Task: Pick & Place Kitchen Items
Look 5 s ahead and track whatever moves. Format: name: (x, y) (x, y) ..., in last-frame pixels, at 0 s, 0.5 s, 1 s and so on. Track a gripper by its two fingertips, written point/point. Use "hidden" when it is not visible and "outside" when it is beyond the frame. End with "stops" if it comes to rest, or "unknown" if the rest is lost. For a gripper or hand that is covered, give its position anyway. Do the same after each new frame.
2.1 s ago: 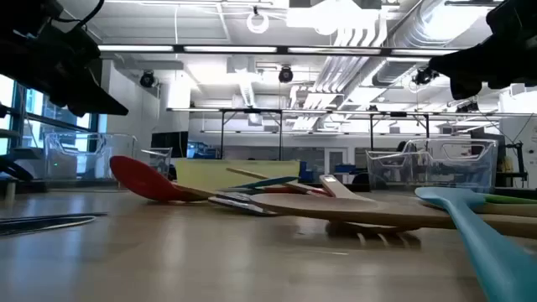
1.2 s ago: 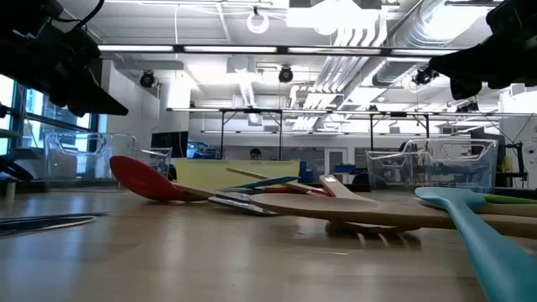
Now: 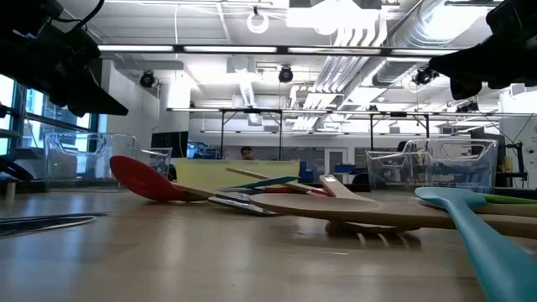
robot's left gripper: (128, 113)/(127, 112) (127, 113)/(127, 113) (130, 108)/(130, 107) (133, 102)/(133, 101) (135, 97)/(135, 96) (144, 63)/(140, 50) (155, 52)/(152, 28) (155, 59)/(153, 37) (154, 68)/(152, 45) stops
robot's right gripper: (431, 64)/(431, 64) (431, 64)/(431, 64) (434, 57)/(434, 57) (441, 43)/(441, 43) (431, 59)/(424, 68) (433, 45)/(420, 62) (420, 50)/(412, 65) (437, 23)/(420, 51) outside/(451, 32) (517, 17)/(478, 60) outside/(504, 86)

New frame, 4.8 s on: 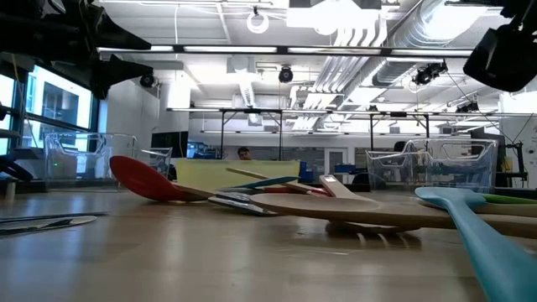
green silicone spatula: (522, 200) (522, 200) (522, 200) (522, 200) (522, 200) (522, 200) (522, 200) (522, 201) (521, 201) (510, 169) (446, 90)
robot's left gripper: (154, 69)/(152, 47) (154, 70)/(152, 48) (153, 73)/(152, 52) (153, 74)/(152, 53) (153, 74)/(152, 53) (153, 74)/(152, 53) (152, 76)/(151, 55) (152, 78)/(151, 57) (151, 80)/(150, 59) (151, 80)/(151, 59) (154, 56)/(147, 32)
robot's right gripper: (535, 23)/(496, 69) outside/(514, 130) outside outside outside outside outside outside outside outside/(535, 187) (436, 100)/(434, 101)

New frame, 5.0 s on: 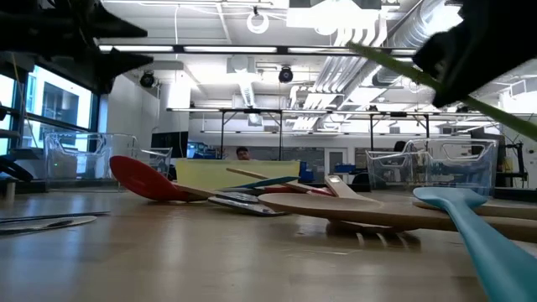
green silicone spatula: (446, 90) (380, 53) (350, 41) (323, 29) (311, 19) (304, 14) (298, 11) (293, 10) (288, 8) (281, 10) (276, 10)
robot's left gripper: (154, 56)/(147, 32) (153, 24)/outside (163, 18)/outside (185, 24)/(173, 3) (220, 34)/(210, 16) (251, 31)/(238, 11) (266, 10)/outside outside outside outside (280, 2)/outside
robot's right gripper: (436, 100)/(434, 101) (358, 46)/(356, 47) (312, 14)/(311, 15) outside outside outside outside outside outside outside outside

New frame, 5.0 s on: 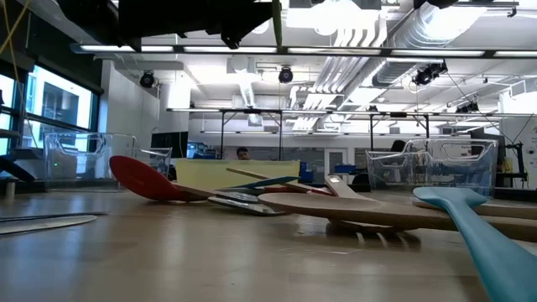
green silicone spatula: (276, 10) (276, 12) (276, 13) (276, 13) (278, 13) (282, 15) (282, 15) (282, 15) (296, 12) (305, 10) (301, 12)
robot's left gripper: (280, 2)/outside (282, 16)/outside (281, 16)/outside (281, 12)/(282, 4) (282, 11)/(282, 7) (282, 13)/(282, 13) (282, 11)/(282, 8) (282, 5)/(281, 3) (295, 4)/(295, 1) (299, 0)/outside outside

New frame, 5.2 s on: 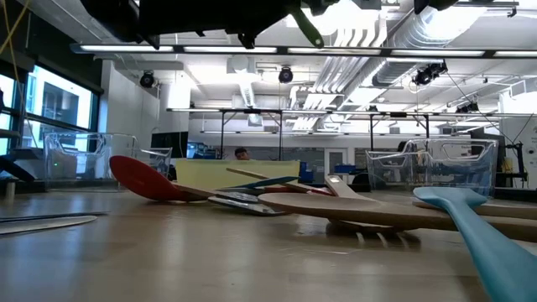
green silicone spatula: (299, 14) (298, 14) (297, 15) (296, 17) (292, 27) (282, 36) (263, 35) (243, 36) (243, 69) (248, 114) (248, 135)
robot's left gripper: outside (300, 1)/outside (299, 5)/outside (299, 4)/(299, 3) (299, 16)/(299, 15) (293, 42)/(293, 41) (270, 52)/(270, 51) (242, 51)/(242, 51) (247, 97)/(247, 97) (240, 138)/(240, 139) (231, 156)/(231, 157)
robot's right gripper: outside outside outside outside outside (281, 19)/(289, 22) (292, 36)/(298, 42) (305, 48)/(309, 55) (311, 60)/(315, 66) stops

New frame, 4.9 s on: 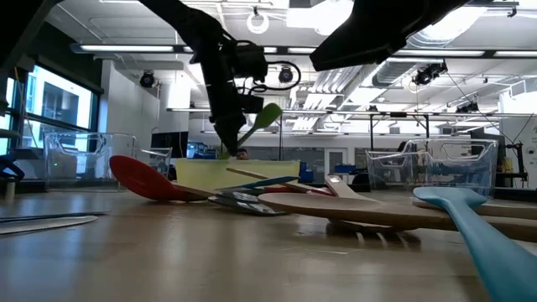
robot's left gripper: (235, 155)/(235, 155) (228, 156)/(228, 157) (224, 157)/(225, 158) (226, 156)/(226, 158) (228, 131)/(228, 133) (208, 108)/(206, 109) (193, 95)/(189, 95) (190, 92)/(186, 92) (187, 91)/(184, 91) (187, 81)/(183, 80) (183, 70)/(179, 69)
robot's right gripper: (311, 60)/(315, 66) (311, 59)/(314, 66) (311, 59)/(314, 66) (313, 61)/(315, 69) (313, 62)/(316, 69) (319, 72)/(320, 77) (352, 84)/(351, 91) (507, 52)/(491, 92) outside (508, 52)/outside outside

